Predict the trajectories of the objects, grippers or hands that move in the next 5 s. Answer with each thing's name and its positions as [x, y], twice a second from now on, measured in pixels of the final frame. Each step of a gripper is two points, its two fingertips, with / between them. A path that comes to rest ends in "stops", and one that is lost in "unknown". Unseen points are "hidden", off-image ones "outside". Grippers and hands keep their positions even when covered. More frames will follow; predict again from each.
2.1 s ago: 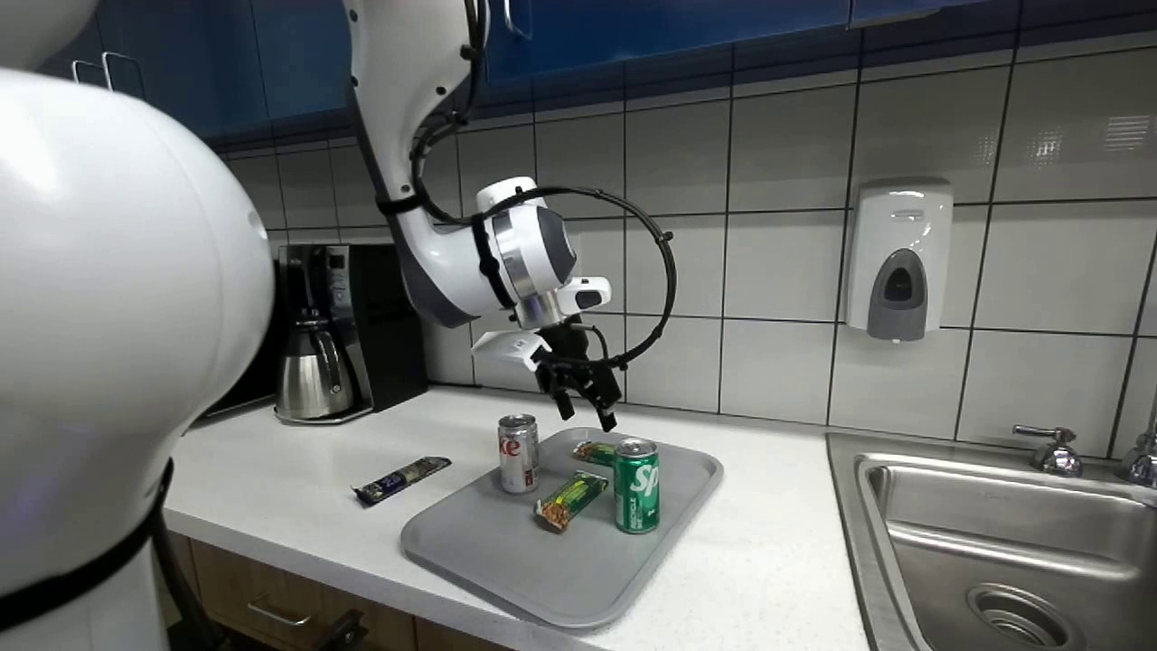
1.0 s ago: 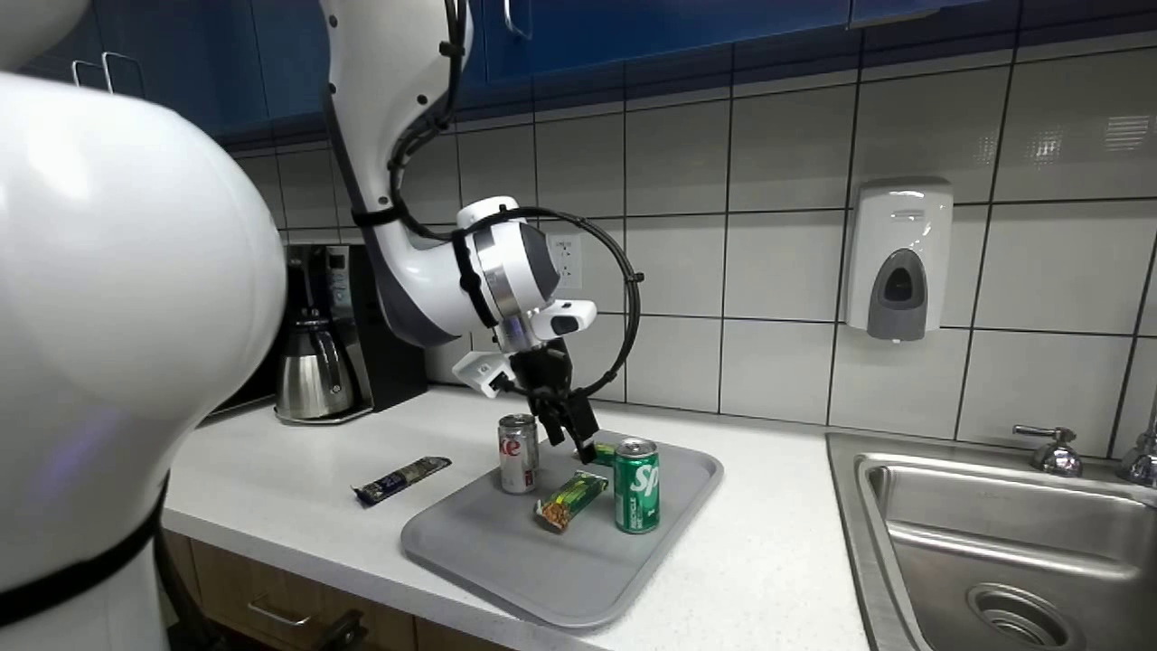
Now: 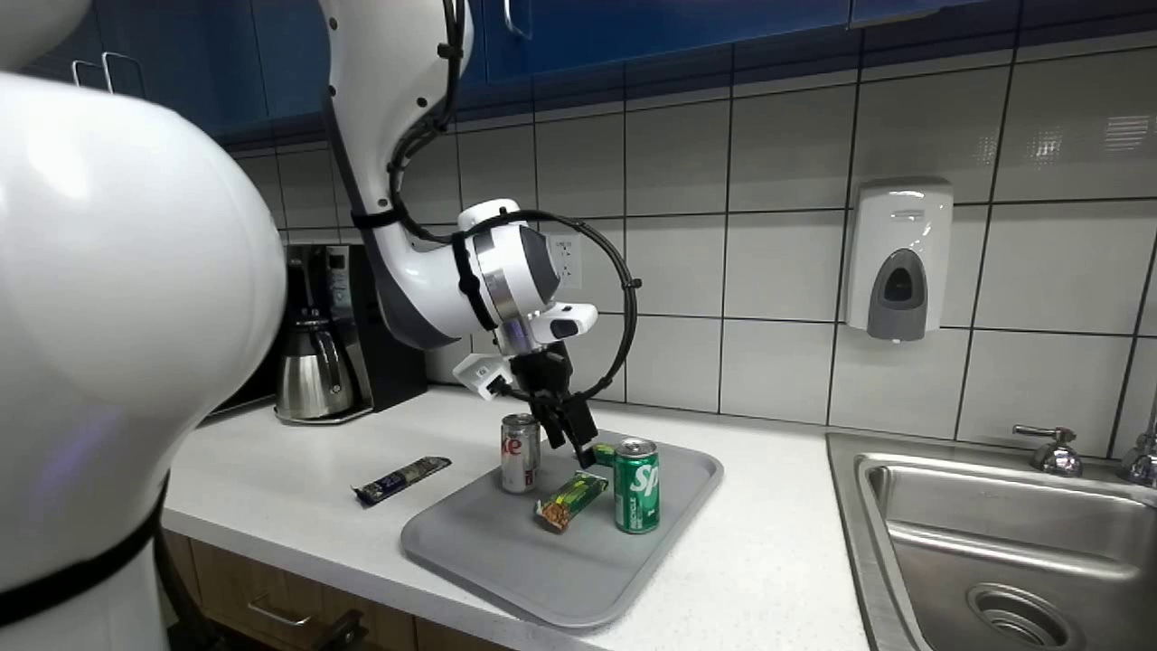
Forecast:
gripper: [589, 463]/[558, 447] [588, 459]/[557, 442] [593, 460]/[563, 441] [592, 469]/[564, 448] [588, 484]/[563, 460] [587, 494]/[565, 469] [585, 503]/[565, 476] [586, 508]/[567, 480] [584, 506]/[575, 492] stops

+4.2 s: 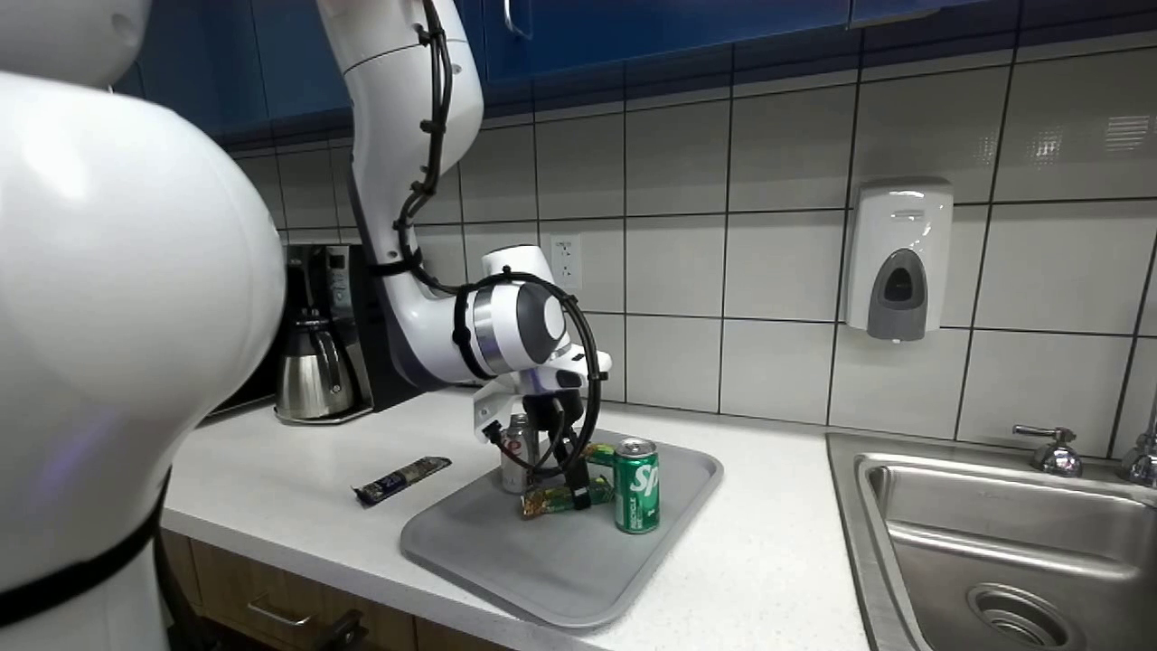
green granola bar: [566, 497] [568, 489] [571, 480] [574, 471] [586, 450] [595, 434] [603, 418] [615, 410] [631, 405] [653, 402] [679, 406]
gripper: [584, 505]/[576, 492] [585, 504]/[577, 490] [589, 492]/[581, 479] [597, 478]/[587, 465] [603, 459]/[592, 446] [609, 436]/[596, 426] [616, 421]/[603, 411] [628, 416]/[614, 406] [646, 411]/[631, 401] [667, 408]/[653, 397] [696, 412]/[681, 401]

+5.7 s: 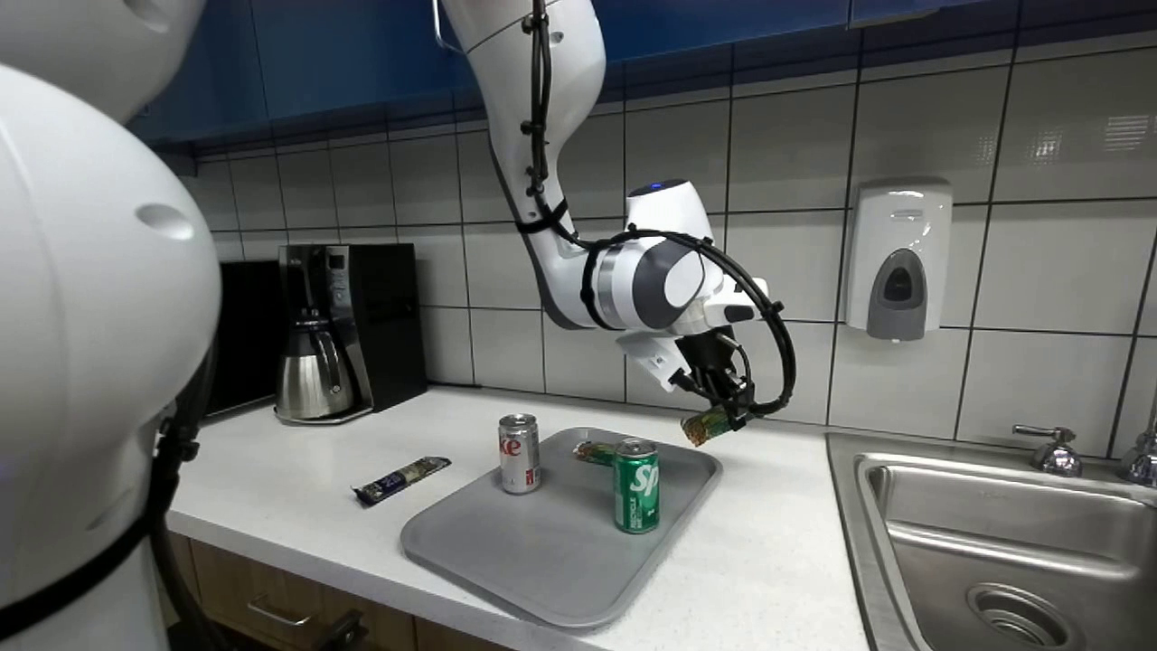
green granola bar: [718, 420] [731, 436] [745, 452] [756, 467] [764, 478] [771, 490] [774, 500] [775, 510] stops
gripper: [740, 427]/[722, 415] [755, 439]/[736, 428] [764, 459]/[743, 447] [775, 477]/[754, 465] [786, 491]/[764, 478] [792, 499]/[770, 486] [792, 506]/[769, 493] [799, 516]/[760, 493] [806, 499]/[756, 472] [792, 469]/[743, 447] [777, 439]/[731, 421]

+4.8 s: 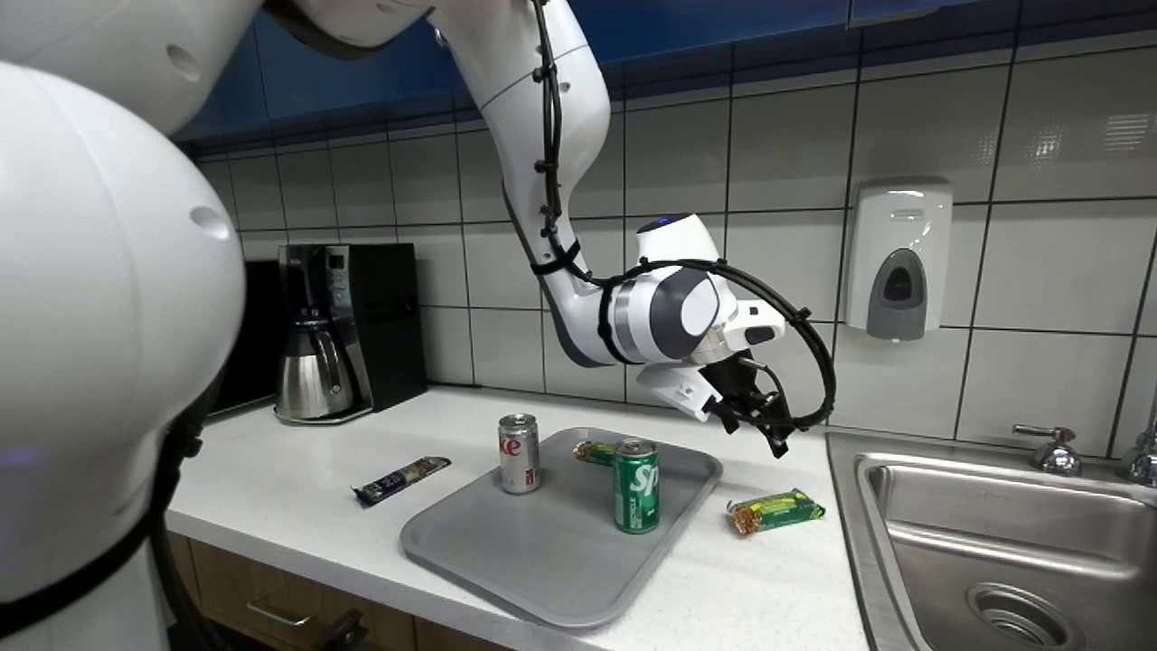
gripper: [782, 452]/[734, 433] [762, 423]/[720, 406] [726, 422]/[690, 404] [711, 426]/[680, 406] [688, 429]/[660, 407] [669, 430]/[644, 406] [654, 432]/[631, 406] [640, 433]/[620, 406] [638, 435]/[621, 406] [632, 439]/[617, 411] [629, 441]/[618, 413]

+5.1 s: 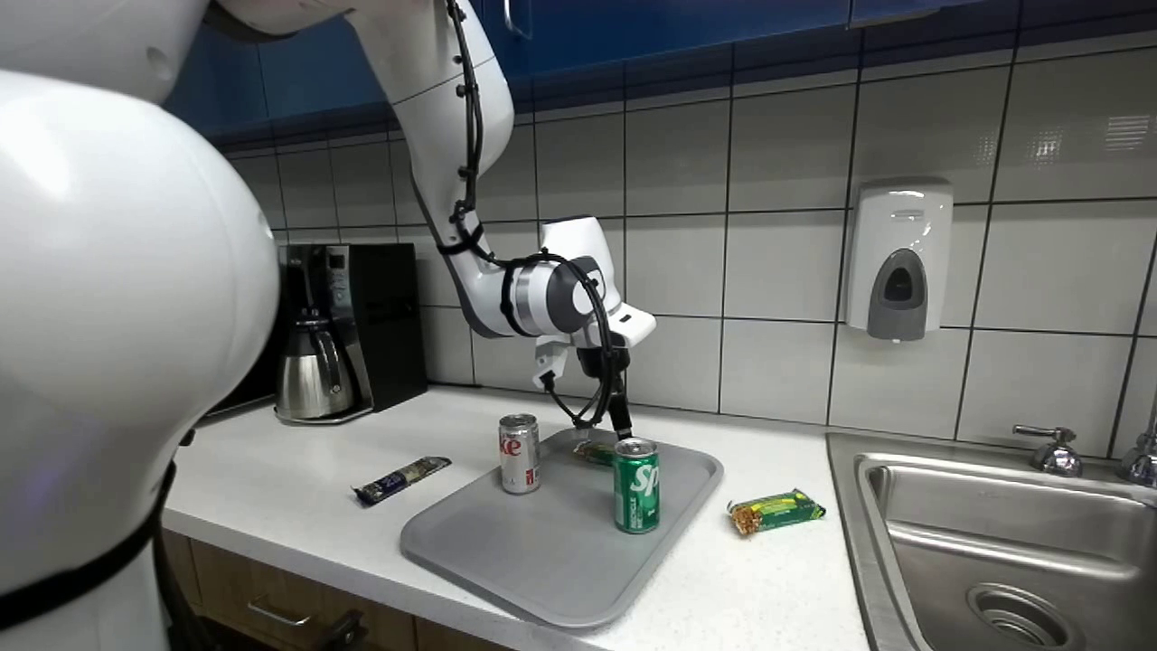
gripper: [629, 442]/[618, 413] [625, 441]/[615, 412] [620, 442]/[611, 413] [623, 444]/[613, 414] [621, 446]/[612, 418] [617, 452]/[610, 423] [613, 458]/[607, 429] stops

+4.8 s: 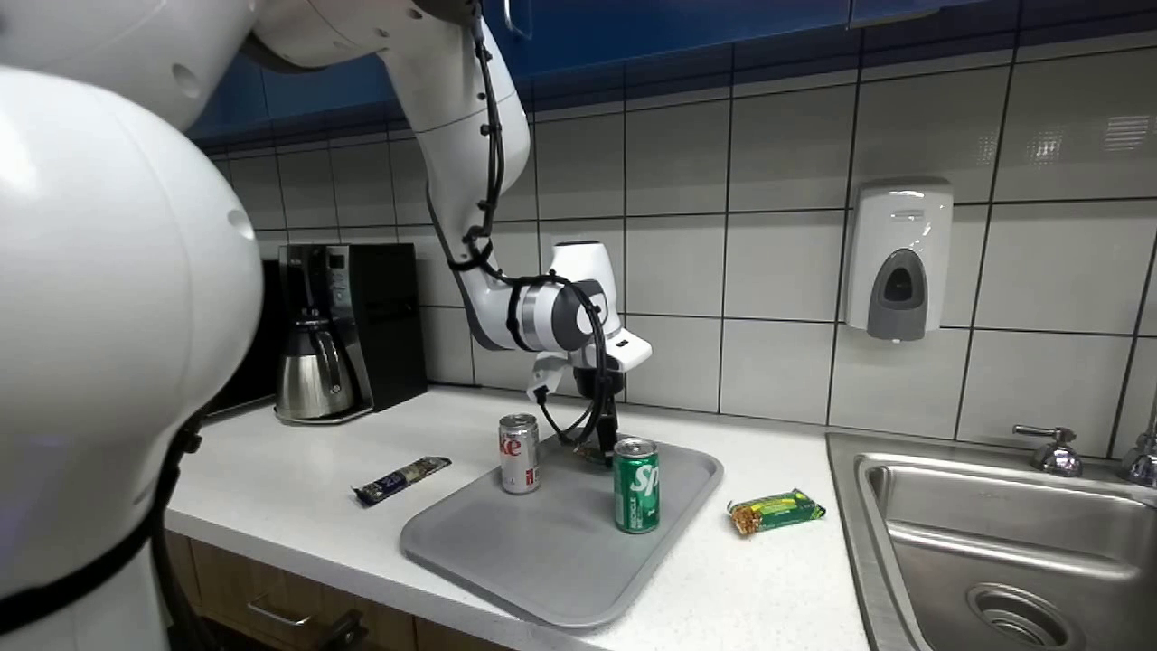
green granola bar: [609, 454] [610, 455] [611, 456] [612, 454] [613, 453] [620, 445] [631, 432] [642, 420] [665, 417] [696, 418] [726, 419]
gripper: [615, 465]/[609, 436] [616, 467]/[610, 438] [616, 467]/[610, 438] [616, 466]/[611, 443] [617, 462]/[615, 450] [618, 459]/[615, 446] [623, 443]/[621, 431] [638, 429]/[636, 416] [666, 426]/[663, 413] [696, 423]/[692, 410] [727, 429]/[722, 416]

